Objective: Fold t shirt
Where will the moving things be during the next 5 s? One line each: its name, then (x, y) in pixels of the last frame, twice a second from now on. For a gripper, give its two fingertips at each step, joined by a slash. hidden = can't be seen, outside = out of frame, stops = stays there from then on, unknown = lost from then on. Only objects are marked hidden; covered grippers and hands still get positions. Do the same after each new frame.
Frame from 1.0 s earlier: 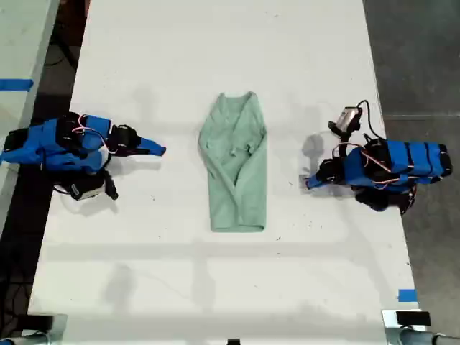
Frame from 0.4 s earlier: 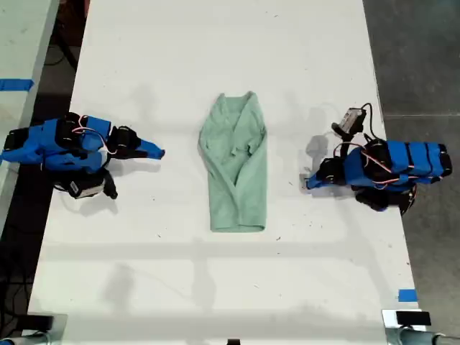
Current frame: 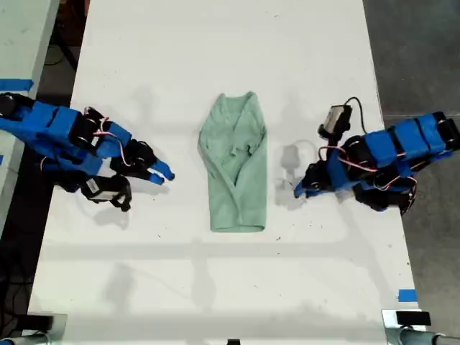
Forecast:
green t-shirt: (235, 164) (235, 164) (234, 164) (232, 164) (229, 172) (223, 192) (228, 168) (231, 161) (233, 157) stops
robot's left gripper: (171, 179)/(167, 180) (208, 215)/(197, 215) (215, 222)/(215, 221) (215, 221)/(214, 221) (211, 229)/(210, 229) (198, 253)/(197, 253) (219, 161)/(219, 161) (215, 135)/(201, 136) (194, 96)/(192, 96) (160, 154)/(160, 154) (161, 160)/(161, 160)
robot's right gripper: (302, 192)/(308, 193) (260, 207)/(272, 206) (260, 208)/(271, 207) (257, 218)/(267, 217) (249, 229)/(251, 229) (242, 251)/(244, 251) (243, 165)/(244, 165) (281, 141)/(298, 145) (297, 135)/(319, 142) (310, 170)/(311, 170) (312, 174)/(312, 174)

